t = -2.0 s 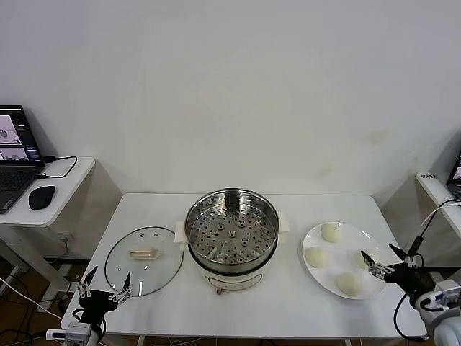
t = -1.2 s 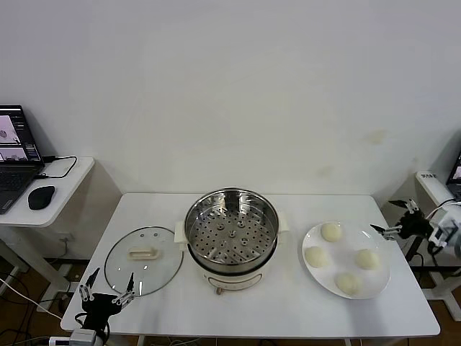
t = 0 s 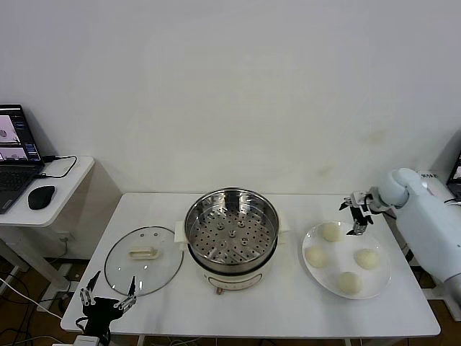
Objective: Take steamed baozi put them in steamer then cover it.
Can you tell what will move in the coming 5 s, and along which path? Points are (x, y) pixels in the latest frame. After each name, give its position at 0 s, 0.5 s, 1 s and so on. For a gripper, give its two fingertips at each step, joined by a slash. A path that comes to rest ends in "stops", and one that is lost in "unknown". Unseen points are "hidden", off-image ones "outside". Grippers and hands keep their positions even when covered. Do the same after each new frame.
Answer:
white baozi: (331, 232) (331, 232) (331, 232) (326, 221) (316, 202) (302, 187) (266, 186) (236, 188) (231, 202) (230, 210) (230, 212)
robot's left gripper: (100, 271)/(134, 276) (101, 272)/(135, 278) (102, 273)/(135, 278) (103, 274)/(136, 279) (105, 272)/(138, 278) (100, 270)/(134, 276) (100, 275)/(134, 281) (101, 279)/(135, 285) stops
robot's right gripper: (339, 213)/(345, 236) (333, 219)/(338, 242) (332, 221)/(337, 242) (335, 223)/(338, 239) (327, 199)/(331, 215) (277, 167)/(286, 183) (236, 175)/(254, 185) (226, 190)/(245, 195) (224, 205)/(243, 208) (223, 209)/(242, 213) (221, 196)/(246, 205)

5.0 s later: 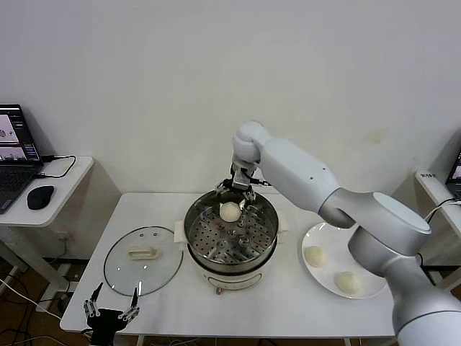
white baozi: (316, 257) (316, 257) (316, 257) (316, 257) (316, 257) (316, 257) (316, 257) (316, 253) (311, 223) (290, 202) (243, 194)
robot's left gripper: (103, 282)/(136, 288) (106, 280)/(139, 286) (110, 277)/(144, 283) (109, 281)/(142, 287) (109, 283)/(141, 289) (109, 286)/(141, 292) (110, 287)/(142, 293) (111, 286)/(143, 291) (111, 278)/(143, 284) (103, 271)/(137, 277) (98, 268)/(133, 273)
robot's right gripper: (221, 196)/(246, 205) (245, 171)/(263, 193) (312, 182)/(320, 208) (335, 218)/(342, 244) (325, 239)/(331, 264) (316, 245)/(321, 269) (315, 246)/(320, 269) (318, 242)/(322, 262) (317, 210)/(321, 231) (280, 183)/(286, 204) (235, 190)/(242, 211)

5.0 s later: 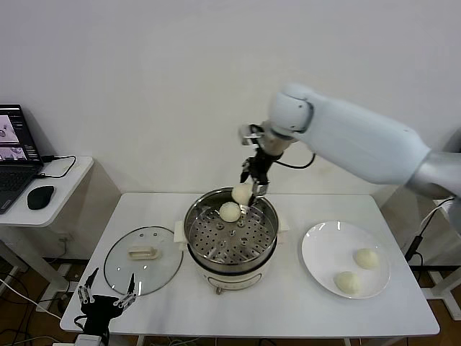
white baozi: (243, 194) (218, 211) (207, 225) (203, 232) stops
robot's left gripper: (98, 268)/(133, 273) (102, 265)/(136, 271) (102, 264)/(137, 269) (104, 265)/(139, 270) (107, 264)/(142, 269) (110, 271)/(144, 276) (110, 281)/(144, 286) (111, 286)/(144, 291) (112, 289)/(145, 294) stops
robot's right gripper: (235, 190)/(242, 211) (214, 208)/(221, 227) (203, 220)/(210, 238) (202, 216)/(210, 239) (232, 187)/(243, 212) (306, 196)/(317, 223) (339, 234)/(350, 260) (350, 258)/(361, 285) (348, 269)/(359, 295) (345, 270)/(354, 296) (348, 275)/(355, 294)

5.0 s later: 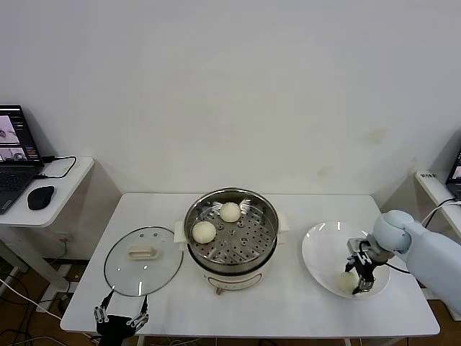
white baozi: (349, 283) (346, 260) (314, 212) (272, 200) (248, 211) (238, 230) (231, 243) (229, 247) stops
robot's left gripper: (114, 290)/(146, 295) (114, 287)/(147, 292) (109, 283)/(143, 287) (105, 283)/(139, 287) (105, 280)/(139, 283) (106, 277)/(140, 280) (106, 277)/(140, 280) (107, 277)/(141, 280) (110, 275)/(143, 279) (115, 274)/(148, 279) (114, 278)/(147, 283)
robot's right gripper: (348, 275)/(355, 294) (345, 250)/(351, 268) (303, 194)/(314, 212) (253, 192)/(272, 204) (233, 213)/(254, 218) (225, 235)/(246, 237) (220, 248)/(242, 249) (215, 249)/(243, 251) (227, 210)/(255, 222) (289, 180)/(302, 206) (340, 202)/(347, 227)

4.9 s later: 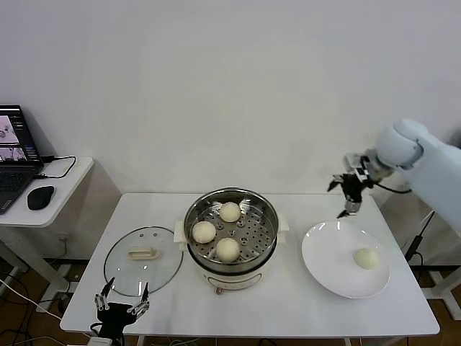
white baozi: (367, 259) (367, 259) (367, 259) (367, 259) (367, 259) (368, 255) (353, 231) (328, 197) (286, 188) (257, 203) (256, 218)
robot's left gripper: (114, 277)/(147, 282) (113, 281)/(145, 286) (113, 285)/(145, 289) (115, 286)/(147, 291) (115, 286)/(147, 291) (116, 285)/(148, 290) (113, 280)/(145, 285) (109, 273)/(143, 279) (106, 267)/(140, 273) (105, 262)/(139, 267) (108, 262)/(141, 268)
robot's right gripper: (333, 195)/(341, 221) (355, 225)/(362, 250) (360, 240)/(367, 263) (364, 246)/(372, 269) (364, 247)/(371, 271) (368, 250)/(373, 266) (363, 227)/(366, 243) (326, 190)/(330, 206) (285, 182)/(289, 199) (259, 198)/(263, 213) (256, 213)/(260, 228)

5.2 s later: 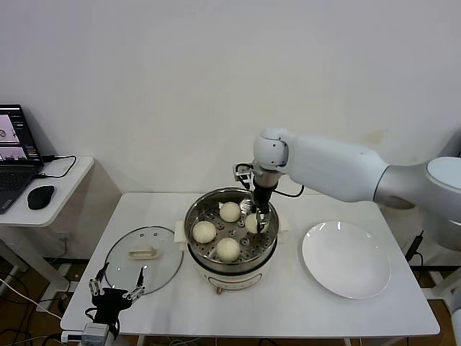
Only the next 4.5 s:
robot's left gripper: (108, 262)/(142, 268) (111, 263)/(144, 268) (113, 261)/(147, 266) (112, 259)/(147, 261) (112, 255)/(146, 258) (110, 247)/(144, 255) (132, 246)/(145, 262) (132, 243)/(137, 260) (132, 239)/(136, 257) (136, 234)/(140, 252)
robot's right gripper: (257, 217)/(260, 232) (257, 213)/(261, 235) (259, 179)/(260, 204) (283, 135)/(268, 159) (337, 152)/(311, 163) (370, 211)/(343, 211) (386, 231)/(358, 228) (393, 239)/(364, 235) (397, 241)/(369, 236) (400, 244)/(371, 238)

